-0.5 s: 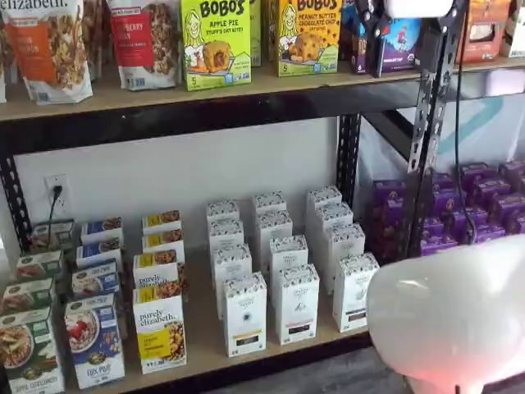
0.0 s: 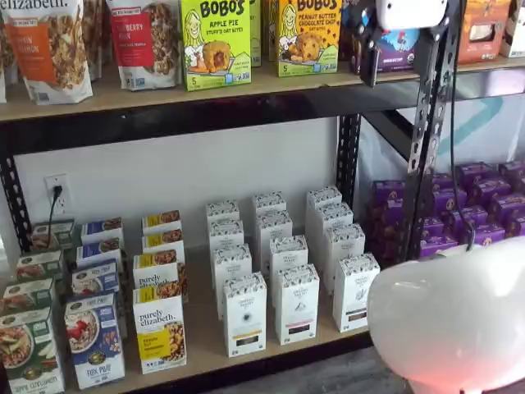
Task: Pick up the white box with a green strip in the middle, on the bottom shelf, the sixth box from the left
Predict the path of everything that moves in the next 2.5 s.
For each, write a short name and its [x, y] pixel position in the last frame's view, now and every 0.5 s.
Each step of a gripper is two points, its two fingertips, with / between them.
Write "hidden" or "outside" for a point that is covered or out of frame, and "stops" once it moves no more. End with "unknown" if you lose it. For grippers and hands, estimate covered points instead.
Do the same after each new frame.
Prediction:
white gripper with black fingers: [371, 85]/[427, 80] [357, 129]/[410, 123] [353, 174]/[402, 168] [352, 217]/[396, 211] [350, 242]/[392, 236] [348, 255]/[386, 249]

